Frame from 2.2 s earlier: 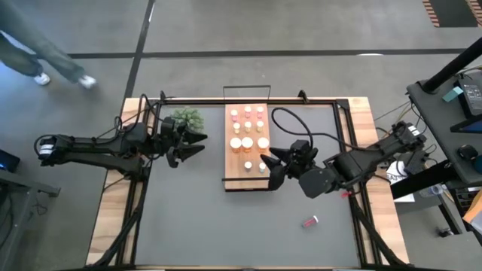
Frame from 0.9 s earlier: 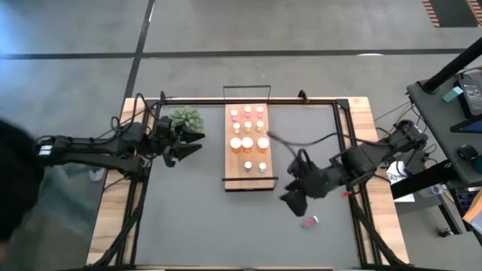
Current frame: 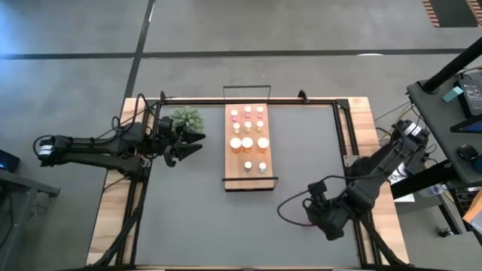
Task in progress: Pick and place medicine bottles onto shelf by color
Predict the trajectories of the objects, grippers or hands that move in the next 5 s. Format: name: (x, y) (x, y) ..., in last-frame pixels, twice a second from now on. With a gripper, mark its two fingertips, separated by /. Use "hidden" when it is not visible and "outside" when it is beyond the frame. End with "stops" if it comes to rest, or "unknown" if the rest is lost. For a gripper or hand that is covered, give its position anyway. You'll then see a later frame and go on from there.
pink medicine bottle with white cap: (310, 222) (310, 222) (309, 223) (308, 226) (307, 229) (306, 233) (306, 234) (307, 233) (308, 231) (310, 229) (293, 185)
robot's right gripper: (314, 218)/(310, 207) (315, 223)/(311, 213) (316, 224)/(312, 214) (313, 225)/(310, 219) (313, 229)/(311, 223) (313, 223)/(315, 217) (303, 236)/(307, 229) (300, 238)/(304, 229) (302, 236)/(305, 229) (309, 237)/(311, 232) (291, 189)/(293, 184)

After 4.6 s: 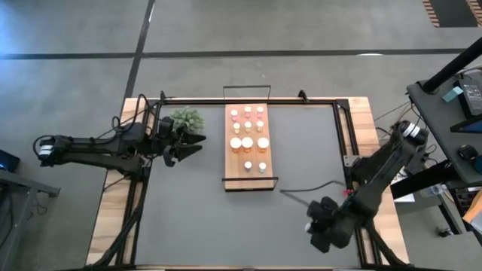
pink medicine bottle with white cap: (310, 229) (282, 171) (238, 128) (204, 125) (204, 124) (204, 123) (205, 124) (209, 130) (220, 149) (222, 164) (222, 164)
robot's left gripper: (200, 134)/(195, 143) (196, 127)/(192, 140) (208, 128)/(206, 142) (201, 115)/(203, 129) (206, 118)/(207, 126) (206, 121)/(206, 125) (206, 122)/(206, 126) (207, 124)/(208, 128) (222, 153)/(220, 156) (222, 166)/(220, 170) (223, 167)/(221, 170)
robot's right gripper: (309, 233)/(310, 228) (280, 175)/(282, 170) (230, 129)/(232, 125) (200, 123)/(202, 118) (201, 118)/(202, 113) (200, 122)/(202, 117) (201, 124)/(202, 119) (222, 135)/(224, 125) (234, 150)/(233, 141) (230, 166)/(227, 156) (223, 168)/(220, 158)

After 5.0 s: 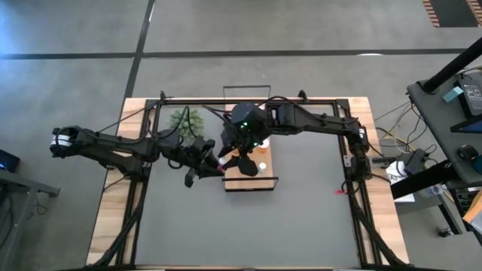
pink medicine bottle with white cap: (222, 164) (221, 164) (221, 163) (221, 163) (227, 158) (236, 147) (236, 152) (234, 161) hidden hidden hidden
robot's left gripper: (223, 167)/(221, 170) (223, 166)/(221, 170) (223, 165)/(220, 169) (223, 164)/(221, 167) (225, 153)/(221, 163) (219, 139)/(218, 148) (194, 128)/(193, 138) (184, 125)/(182, 134) (172, 120)/(167, 130) (168, 121)/(164, 131) (163, 121)/(158, 131)
robot's right gripper: (223, 168)/(220, 158) (221, 168)/(218, 159) (220, 167)/(218, 160) (220, 166)/(219, 160) (225, 160)/(224, 154) (238, 143)/(237, 137) (233, 152)/(233, 147) (231, 163)/(232, 158) (229, 158)/(232, 154) (236, 156)/(240, 154) (233, 156)/(237, 152)

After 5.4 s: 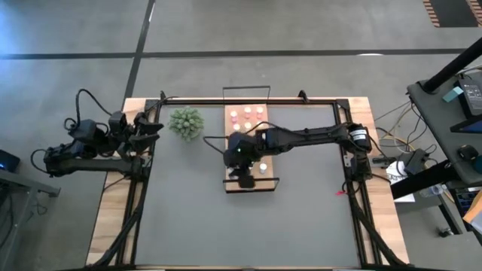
robot's left gripper: (164, 125)/(160, 134) (164, 125)/(160, 134) (163, 121)/(161, 130) (163, 121)/(161, 130) (163, 121)/(161, 130) (164, 121)/(161, 130) (159, 122)/(157, 132) (149, 124)/(148, 135) (172, 129)/(172, 140) (179, 131)/(179, 141) (177, 126)/(179, 134)
robot's right gripper: (229, 173)/(228, 167) (233, 172)/(230, 168) (235, 172)/(231, 168) (234, 167)/(231, 163) (234, 169)/(230, 163) (235, 167)/(229, 160) (242, 146)/(238, 137) (265, 134)/(264, 125) (283, 132)/(285, 125) (288, 138)/(290, 132) (291, 140)/(293, 136)

